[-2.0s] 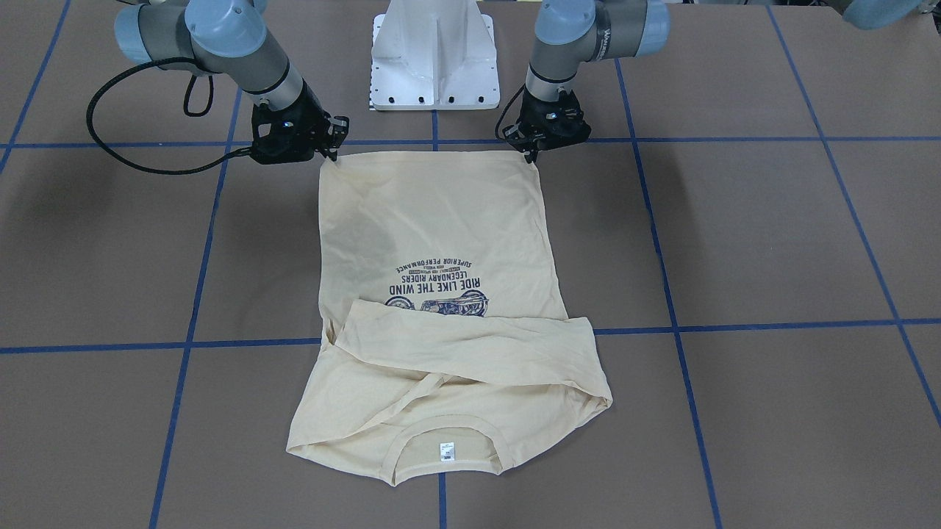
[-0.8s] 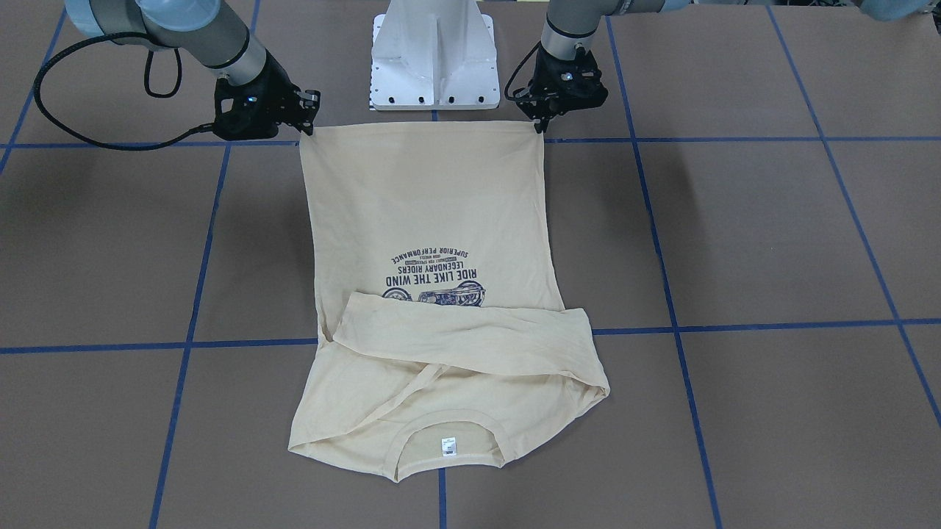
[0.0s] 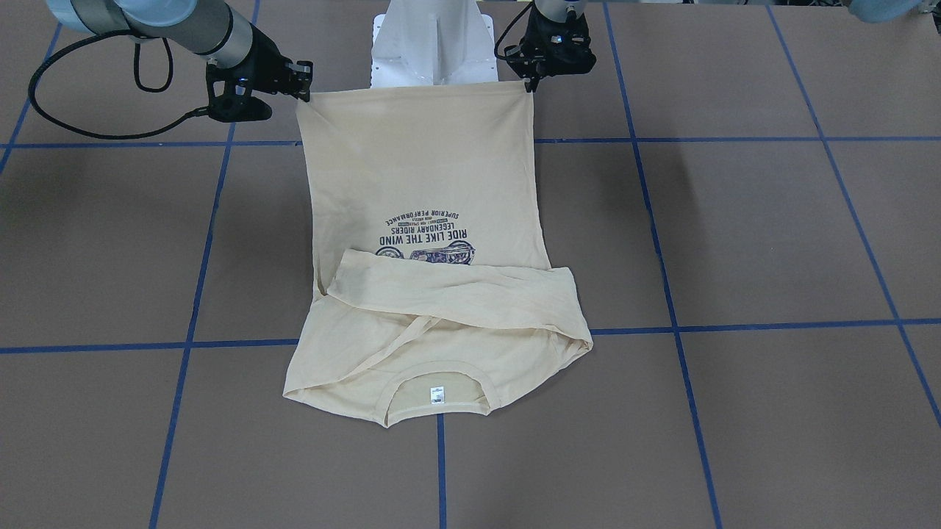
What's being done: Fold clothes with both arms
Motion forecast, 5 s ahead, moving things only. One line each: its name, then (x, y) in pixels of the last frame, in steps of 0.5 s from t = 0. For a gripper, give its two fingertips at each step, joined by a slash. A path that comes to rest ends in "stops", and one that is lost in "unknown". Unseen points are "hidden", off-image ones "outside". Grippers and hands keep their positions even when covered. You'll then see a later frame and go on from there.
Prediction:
cream printed T-shirt: (432, 256) (434, 280) (435, 304) (435, 318) (435, 326) stops
robot's left gripper: (529, 91)/(528, 91) (535, 115)/(534, 115) (573, 182)/(572, 182) (579, 257)/(578, 257) (578, 304)/(577, 304) (577, 352)/(576, 352) (558, 358)/(557, 358) (565, 364)/(565, 364) (581, 372)/(580, 372) (578, 372)/(577, 373) (573, 370)/(570, 371)
robot's right gripper: (307, 99)/(306, 99) (295, 142)/(294, 142) (287, 201)/(286, 201) (292, 264)/(291, 264) (302, 323)/(300, 323) (309, 357)/(308, 356) (320, 361)/(319, 360) (310, 369)/(308, 369) stops

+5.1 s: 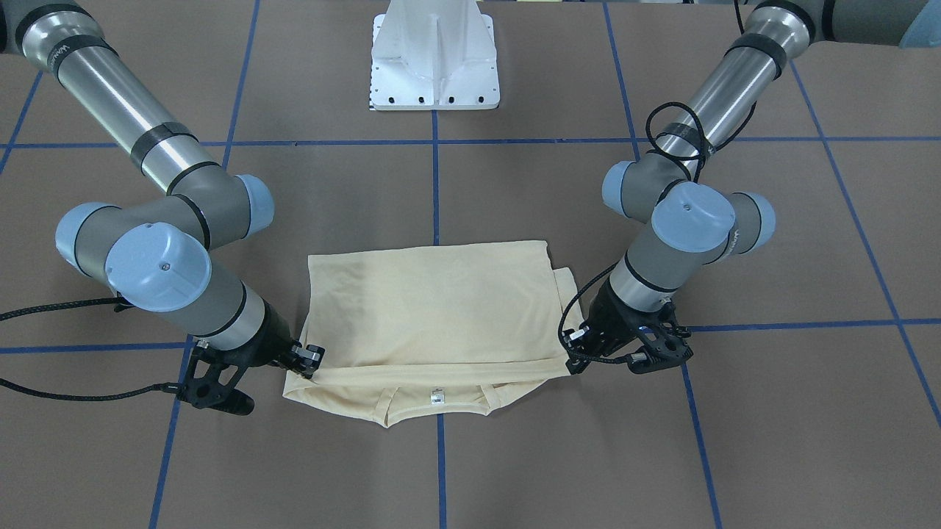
cream printed T-shirt: (435, 326) (435, 326) (435, 326) (435, 326) (435, 326) (435, 326) (437, 321) (439, 316) (440, 286) (441, 241) (442, 224)
robot's left gripper: (573, 370)/(570, 370) (609, 353)/(572, 357) (624, 324)/(578, 327) (623, 312)/(575, 313) (622, 310)/(574, 311) (623, 311)/(575, 311) (623, 311)/(576, 312) (623, 311)/(576, 312) (625, 310)/(578, 311) (633, 304)/(587, 305) (645, 302)/(600, 304)
robot's right gripper: (310, 372)/(308, 372) (327, 365)/(289, 358) (329, 303)/(282, 296) (340, 276)/(295, 269) (343, 268)/(301, 262) (342, 268)/(304, 262) (331, 267)/(320, 265) (333, 248)/(333, 248) (361, 188)/(361, 187) (405, 127)/(405, 127) (440, 88)/(436, 88)

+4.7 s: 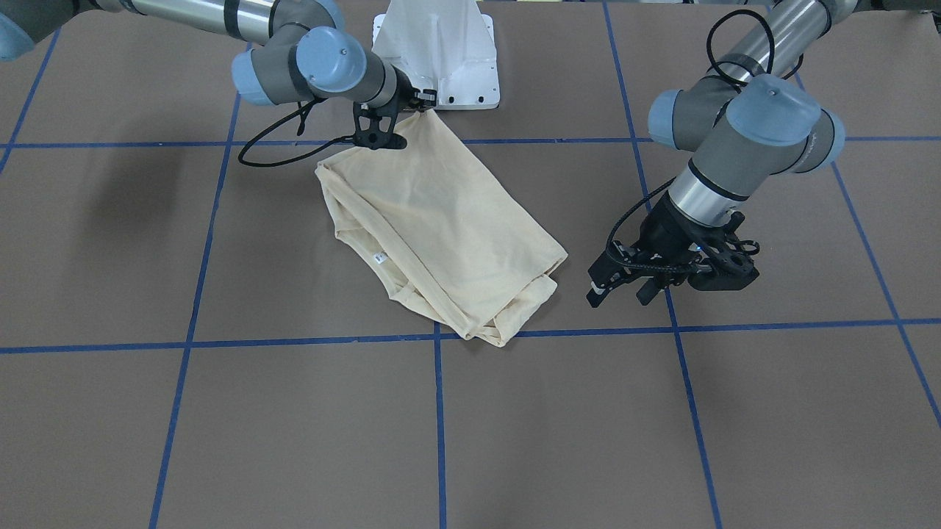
robot's left gripper: (638, 303)/(591, 304) (647, 302)/(601, 304) (643, 298)/(598, 300) (611, 275)/(568, 274) (565, 244)/(525, 243) (565, 246)/(527, 247) (566, 249)/(531, 251) (559, 251)/(534, 253) (547, 253)/(545, 254) (533, 254)/(532, 254) (518, 278)/(517, 279)
robot's right gripper: (422, 107)/(421, 107) (445, 88)/(433, 87) (446, 118)/(404, 111) (414, 169)/(370, 161) (392, 197)/(348, 188) (390, 201)/(346, 192) (390, 202)/(346, 192) (390, 202)/(346, 192) (389, 203)/(345, 192) (386, 204)/(343, 194) (377, 209)/(333, 198)

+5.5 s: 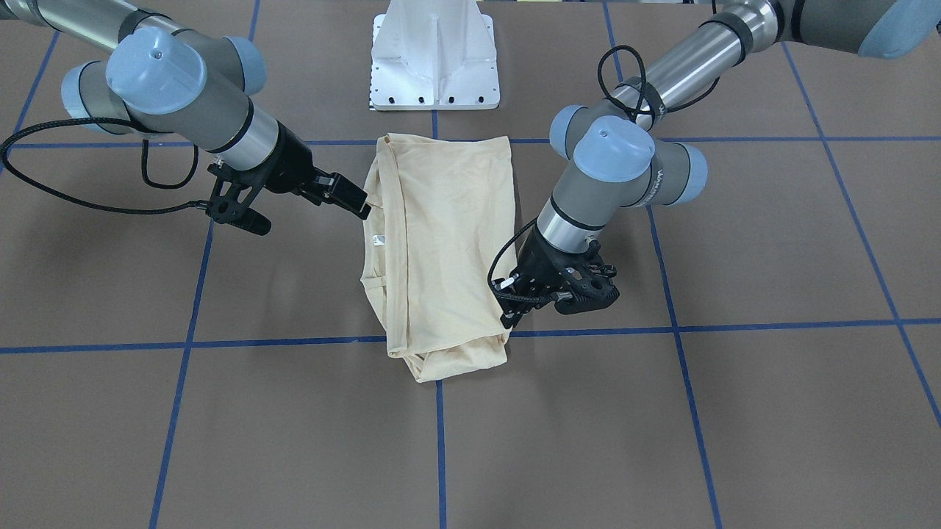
cream printed T-shirt: (443, 251) (459, 286) (466, 298) (471, 306) stops
robot's left gripper: (507, 326)/(506, 326) (530, 377)/(529, 378) (547, 404)/(537, 407) (589, 394)/(540, 406) (642, 339)/(593, 341) (667, 305)/(620, 305) stops
robot's right gripper: (366, 214)/(324, 202) (361, 219)/(318, 205) (359, 220)/(317, 206) (365, 222)/(322, 211) (400, 212)/(353, 209) (435, 190)/(385, 193) (443, 201)/(395, 207) (433, 201)/(387, 207) (425, 201)/(379, 206) (413, 193)/(366, 197) (393, 191)/(346, 193)

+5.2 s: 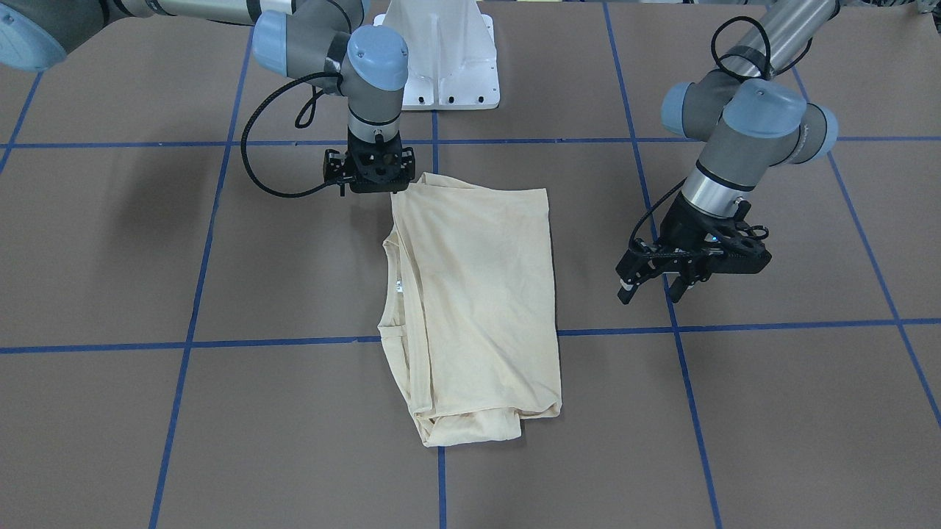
robot's left gripper: (669, 302)/(623, 302) (668, 301)/(622, 302) (668, 301)/(622, 302) (667, 302)/(621, 302) (666, 302)/(621, 303) (664, 302)/(619, 303) (664, 302)/(618, 302) (653, 294)/(608, 294) (596, 245)/(556, 245) (559, 216)/(522, 219) (549, 205)/(514, 209)
robot's right gripper: (392, 191)/(344, 194) (408, 205)/(357, 211) (426, 248)/(375, 256) (417, 263)/(368, 272) (405, 273)/(355, 282) (381, 287)/(329, 294) (371, 303)/(317, 311) (387, 284)/(331, 294) (393, 229)/(339, 236) (403, 212)/(350, 214) (403, 212)/(351, 214)

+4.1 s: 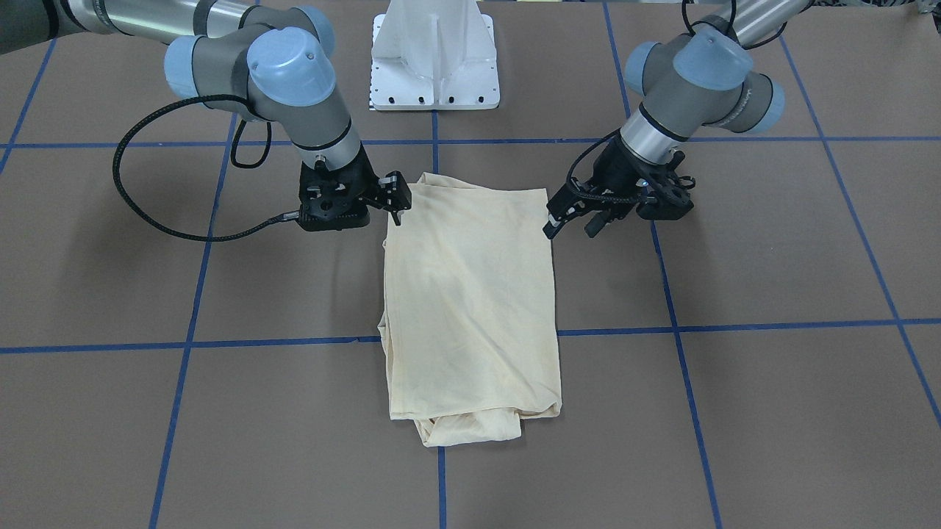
robot's left gripper: (586, 237)/(548, 237) (554, 212)/(518, 215) (551, 204)/(516, 209) (554, 201)/(518, 206) (548, 200)/(518, 205) (542, 200)/(518, 203) (536, 201)/(520, 203) (528, 202)/(527, 203) (526, 199)/(525, 200) stops
robot's right gripper: (396, 223)/(343, 228) (403, 212)/(351, 214) (403, 212)/(351, 214) (403, 212)/(351, 215) (404, 211)/(352, 214) (404, 212)/(351, 214) (404, 212)/(351, 214) (402, 213)/(349, 215) (411, 206)/(360, 205) (438, 191)/(395, 177) (443, 199)/(407, 177)

